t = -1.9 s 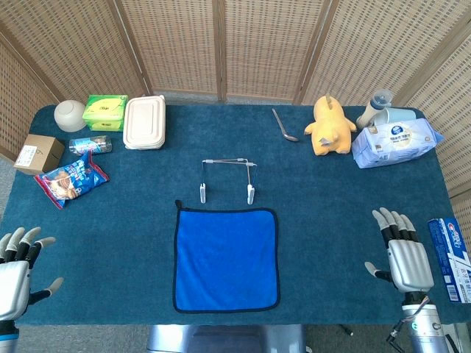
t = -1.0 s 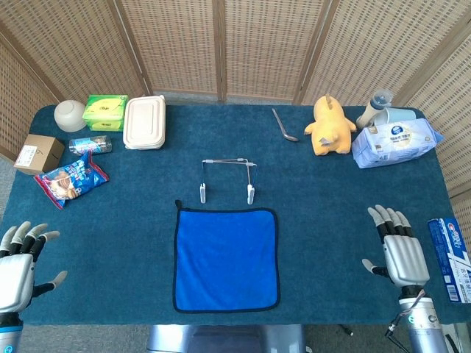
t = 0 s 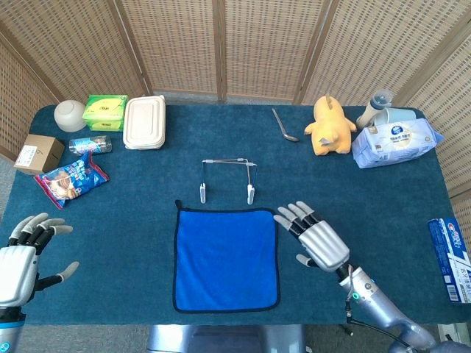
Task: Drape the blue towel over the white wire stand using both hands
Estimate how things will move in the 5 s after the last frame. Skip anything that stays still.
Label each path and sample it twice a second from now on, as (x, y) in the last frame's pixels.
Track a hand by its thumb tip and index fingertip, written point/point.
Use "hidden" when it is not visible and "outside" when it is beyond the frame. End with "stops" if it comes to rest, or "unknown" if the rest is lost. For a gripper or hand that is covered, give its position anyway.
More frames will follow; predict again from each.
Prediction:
left robot hand: (77, 263)/(71, 229) (84, 265)/(80, 231) (85, 265)/(81, 232) (85, 266)/(80, 233) (83, 266)/(78, 233) (82, 266)/(76, 233) (78, 267)/(72, 235) (77, 267)/(71, 235) (78, 268)/(75, 235) (97, 265)/(102, 236) (128, 263)/(142, 240)
right robot hand: (297, 257)/(275, 217) (288, 255)/(258, 225) (287, 258)/(256, 230) (286, 257)/(256, 230) (281, 255)/(249, 229) (271, 256)/(238, 230) (261, 255)/(230, 232) (257, 252)/(237, 239) (254, 250)/(242, 245) stops

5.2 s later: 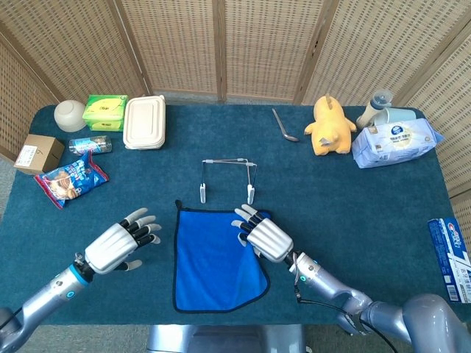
left robot hand: (141, 263)/(158, 241) (153, 263)/(176, 244) (163, 262)/(188, 244) (170, 260)/(195, 242) (176, 259)/(202, 242) (179, 257)/(205, 240) (185, 254)/(207, 240) (191, 252)/(210, 240) (194, 250)/(212, 239) (194, 249)/(206, 241) (193, 248)/(197, 245)
right robot hand: (254, 249)/(244, 246) (255, 249)/(245, 245) (255, 247)/(245, 243) (256, 245)/(247, 241) (258, 243)/(249, 239) (260, 242)/(250, 238) (261, 240)/(252, 237) (263, 240)/(253, 236) (263, 238)/(255, 235) stops

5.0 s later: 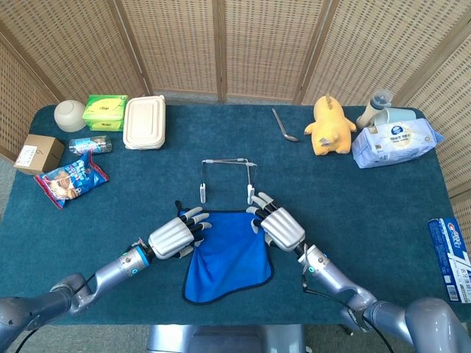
blue towel: (226, 254) (225, 254) (225, 251) (224, 237) (222, 205) (220, 177) (219, 156) (220, 154) (222, 158) (223, 160) (226, 165)
left robot hand: (193, 248)/(197, 245) (191, 246)/(195, 244) (187, 242)/(190, 239) (178, 230)/(183, 225) (167, 198)/(173, 192) (161, 167)/(166, 161) (160, 145)/(165, 138) (163, 141)/(168, 135) (168, 146)/(173, 140) (169, 150)/(174, 144) (170, 154)/(176, 141)
right robot hand: (265, 236)/(256, 232) (264, 237)/(255, 234) (265, 234)/(256, 230) (269, 223)/(258, 217) (276, 193)/(265, 185) (279, 166)/(269, 157) (279, 144)/(269, 135) (276, 142)/(267, 134) (275, 146)/(267, 137) (276, 149)/(268, 140) (278, 154)/(269, 139)

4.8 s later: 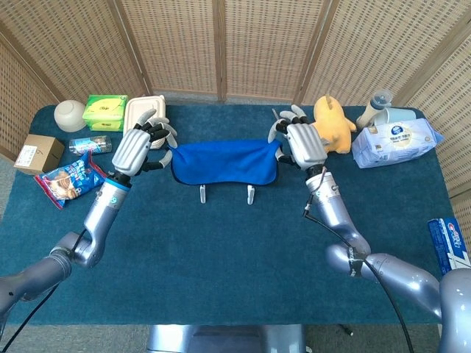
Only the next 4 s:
blue towel: (224, 162) (229, 171) (231, 175) stops
left robot hand: (170, 152)/(175, 146) (169, 156)/(177, 130) (161, 162)/(170, 122) (142, 162)/(147, 118) (105, 185)/(105, 138) (65, 227)/(60, 181) (49, 265)/(44, 220) (53, 277)/(50, 234) (46, 274)/(40, 233)
right robot hand: (277, 151)/(269, 142) (280, 162)/(268, 134) (285, 168)/(267, 126) (301, 168)/(280, 123) (323, 173)/(310, 124) (347, 188)/(343, 137) (375, 216)/(380, 164) (405, 243)/(419, 190) (418, 254)/(439, 202)

